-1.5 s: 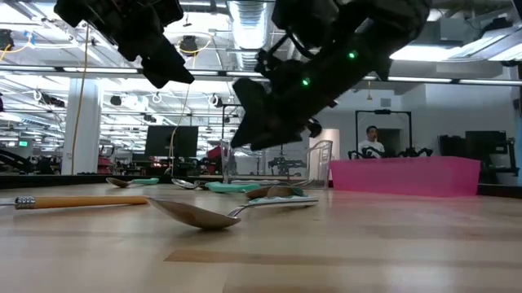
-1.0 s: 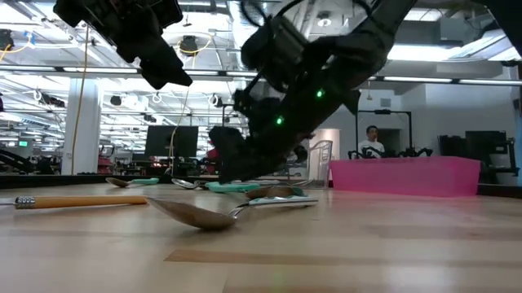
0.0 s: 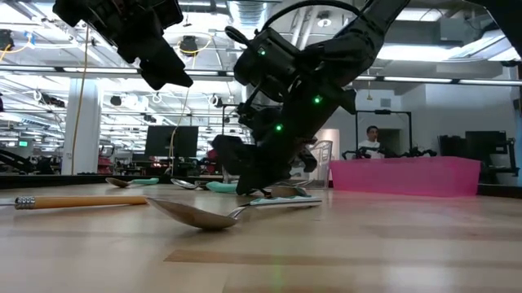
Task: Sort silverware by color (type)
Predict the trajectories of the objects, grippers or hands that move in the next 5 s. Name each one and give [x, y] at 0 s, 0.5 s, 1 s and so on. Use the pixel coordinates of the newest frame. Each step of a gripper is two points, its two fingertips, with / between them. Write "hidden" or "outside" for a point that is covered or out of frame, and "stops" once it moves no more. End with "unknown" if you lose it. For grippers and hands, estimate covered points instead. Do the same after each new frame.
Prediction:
spoon with pink and white handle: [276, 194] [325, 153] [374, 112] [403, 102] [402, 140] [402, 159] [403, 174] hidden hidden hidden hidden
robot's left gripper: [189, 82]/[182, 69] [184, 73]/[173, 58] [182, 66]/[169, 49] [185, 64]/[173, 48] [190, 57]/[178, 41] [191, 58]/[180, 44] [190, 60]/[179, 45] [191, 60]/[179, 45] [190, 60]/[179, 45] [192, 55]/[180, 40] [193, 25]/[178, 4]
robot's right gripper: [244, 203]/[249, 203] [253, 119]/[257, 120] [346, 64]/[349, 65] [398, 109]/[401, 110] [389, 140]/[392, 141] [390, 166]/[393, 166] [403, 181]/[408, 180] [402, 182]/[411, 180] [388, 154]/[399, 154] [375, 95]/[383, 101] [373, 57]/[377, 68]

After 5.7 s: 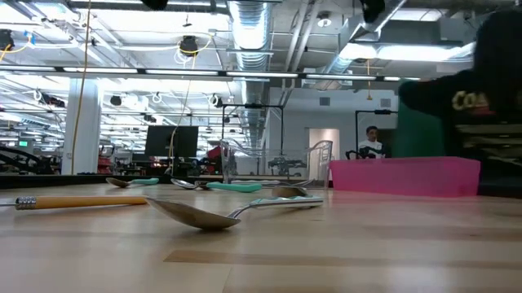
robot's left gripper: outside outside outside outside [136, 49]/[126, 31] [136, 53]/[126, 34] [136, 53]/[126, 34] [134, 57]/[124, 39] [119, 72]/[107, 51] [99, 129]/[81, 117] [100, 151]/[88, 144]

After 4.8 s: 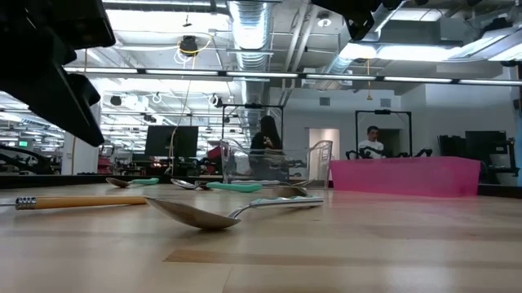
spoon with green and white handle: [291, 193] [291, 193] [291, 193] [291, 193] [291, 193] [291, 193] [300, 193] [294, 184] [241, 132] [201, 41] hidden
robot's left gripper: [101, 142]/[88, 132] [102, 150]/[90, 143] [115, 134]/[100, 124] [118, 130]/[103, 124] [116, 133]/[103, 129] [120, 131]/[108, 128] [121, 130]/[110, 126] [137, 78]/[124, 66] outside outside outside
robot's right gripper: outside outside/[313, 9] [284, 95]/[290, 102] [301, 147]/[288, 140] [312, 186]/[294, 179] [318, 208]/[302, 203] [310, 206]/[307, 205] [295, 183]/[293, 183] [243, 132]/[242, 131] [191, 12]/[191, 14] outside

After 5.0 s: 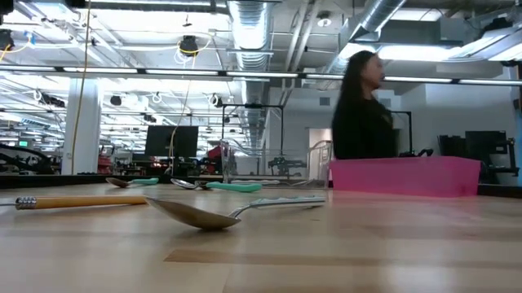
spoon with green and white handle: hidden hidden [275, 86] [271, 117] [270, 147] [277, 165] [280, 172] [279, 175] [278, 178] stops
robot's right gripper: outside outside [268, 74]/[269, 75] [259, 103]/[259, 103] [262, 148]/[262, 148] [272, 167]/[273, 168] [275, 170]/[276, 170] [274, 170]/[275, 170] [279, 131]/[280, 135] [318, 42]/[318, 51] outside

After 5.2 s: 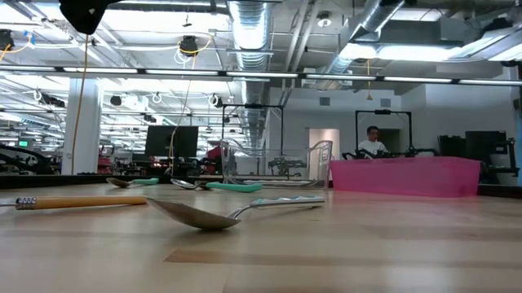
spoon with wooden handle: [72, 202] [72, 202] [72, 202] [72, 202] [72, 202] [72, 202] [72, 202] [71, 202] [69, 201] [69, 197] [77, 177]
robot's left gripper: outside outside outside outside outside [123, 30]/outside [106, 107]/[87, 93] [88, 145]/[81, 135] [93, 144]/[83, 147] [76, 192]/[67, 205] [61, 215]/[60, 217]
robot's right gripper: outside/[378, 6] [379, 56]/[375, 70] [386, 6]/[370, 29] outside outside outside outside outside outside/[371, 2] stops

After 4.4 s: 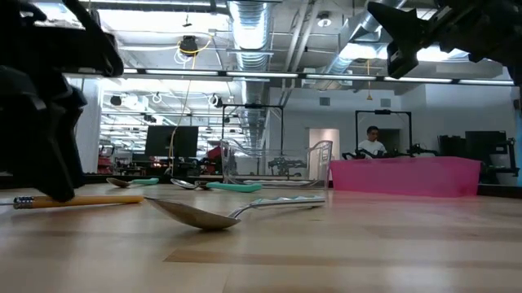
spoon with wooden handle: [68, 201] [76, 181] [83, 160] [91, 140] [108, 65] [119, 42] [127, 24] [122, 21] [116, 18] [113, 22] [112, 27]
robot's left gripper: [83, 183]/[73, 196] [64, 210]/[60, 216] [91, 198]/[90, 199] [121, 136]/[120, 137] [144, 58]/[144, 57] [150, 35]/[150, 34] [167, 10]/[166, 8] outside outside outside outside
robot's right gripper: outside/[370, 5] outside/[370, 5] outside/[370, 5] outside/[370, 5] outside outside outside outside outside outside/[240, 2] outside

